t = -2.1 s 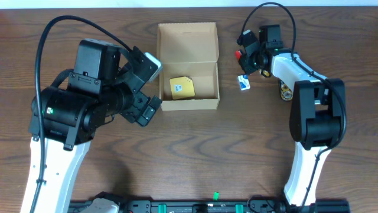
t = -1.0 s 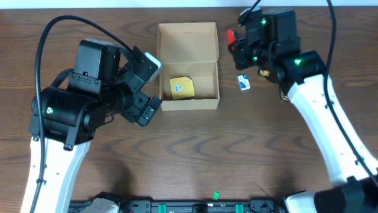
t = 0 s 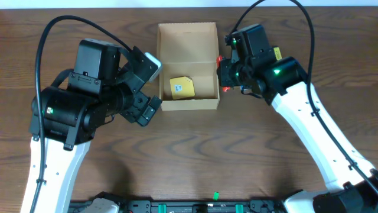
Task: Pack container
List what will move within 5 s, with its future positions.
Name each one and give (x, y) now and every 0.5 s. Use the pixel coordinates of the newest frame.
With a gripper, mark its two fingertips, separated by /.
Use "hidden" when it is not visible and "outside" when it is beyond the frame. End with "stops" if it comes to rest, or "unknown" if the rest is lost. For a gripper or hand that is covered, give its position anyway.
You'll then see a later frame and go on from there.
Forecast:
red stapler: (224, 73) (221, 72) (217, 70) (210, 82) (210, 82) (209, 81) (209, 82) (209, 83) stops
robot's right gripper: (219, 72)/(225, 71) (214, 67)/(220, 67) (212, 68)/(219, 68) (206, 78)/(212, 78) (207, 78)/(213, 78) (206, 77)/(212, 77) (205, 81)/(210, 82) (204, 82)/(210, 82) (206, 81)/(212, 81) (204, 80)/(215, 80) (201, 82)/(211, 82)

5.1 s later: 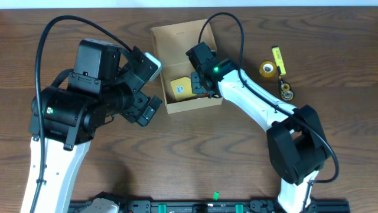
yellow tape roll: (268, 69) hidden (268, 69) (268, 69) (268, 69) (268, 69) (266, 70) (265, 70) (254, 63) (236, 53) (196, 72)
robot's right gripper: (199, 84)/(209, 84) (201, 65)/(216, 63) (248, 56)/(269, 55) (256, 62)/(278, 62) (262, 59)/(284, 60) (257, 64)/(277, 68) (256, 67)/(275, 70) (259, 68)/(271, 70) (255, 66)/(268, 68) (224, 56)/(239, 54) (186, 78)/(200, 71)

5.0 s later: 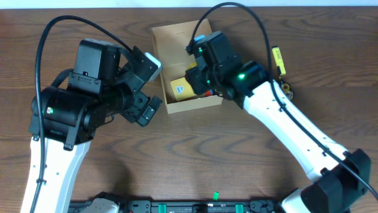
yellow tape roll: (196, 72) (189, 76) hidden hidden hidden hidden (187, 70) (185, 74) (182, 77) (180, 80) (178, 82)
robot's right gripper: (186, 78)/(200, 71) (181, 82)/(194, 76) (183, 78)/(196, 72) (196, 88)/(210, 82) (193, 84)/(207, 79) (188, 77)/(201, 72) (181, 73)/(194, 68) (179, 78)/(191, 73) (174, 77)/(186, 72) (174, 80)/(185, 75) (174, 82)/(185, 77)

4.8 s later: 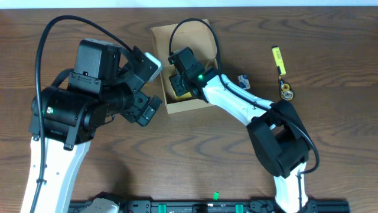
yellow tape roll: (179, 82) (178, 82) (176, 85) (176, 84) (177, 84) (177, 87) (177, 92) stops
yellow sticky note pad: (184, 88) (184, 88) (184, 88) (184, 88) (184, 88) (184, 90) (186, 95) stops
robot's right gripper: (174, 83)/(186, 78) (173, 82)/(185, 77) (171, 85)/(183, 80) (172, 84)/(184, 81) (170, 85)/(187, 80) (178, 94)/(193, 90) (185, 101)/(200, 96) (185, 97)/(202, 92) (195, 74)/(215, 68) (228, 61)/(251, 58) (264, 49)/(288, 47)

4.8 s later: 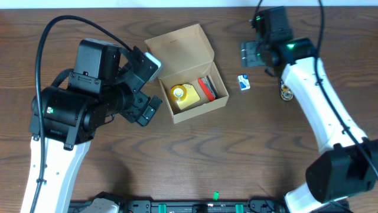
yellow highlighter: hidden hidden hidden (278, 61) (275, 62) (274, 59) (247, 59) (211, 73) (199, 91) (196, 100) (196, 102)
robot's right gripper: (249, 51)/(273, 49) (273, 55)/(296, 54) (272, 54)/(291, 52) (269, 60)/(283, 59) (272, 60)/(277, 60) (271, 64)/(275, 64) (243, 42)/(248, 39) (200, 82)/(201, 76) (192, 96)/(191, 91) (194, 105)/(193, 100) (194, 105)/(193, 101)

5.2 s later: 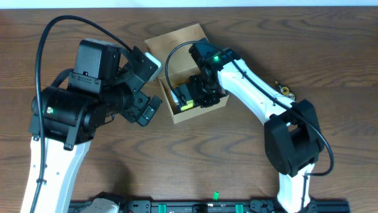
yellow highlighter: (196, 102) (194, 102) (193, 102) (193, 102) (193, 104) (193, 106) (193, 108) stops
robot's right gripper: (194, 105)/(193, 101) (193, 105)/(191, 100) (192, 106)/(191, 101) (192, 105)/(191, 101) (193, 108)/(191, 104) (193, 111)/(190, 105) (194, 114)/(191, 107) (192, 109)/(192, 107) (196, 96)/(196, 96) (210, 75)/(210, 75) (242, 54)/(242, 54)

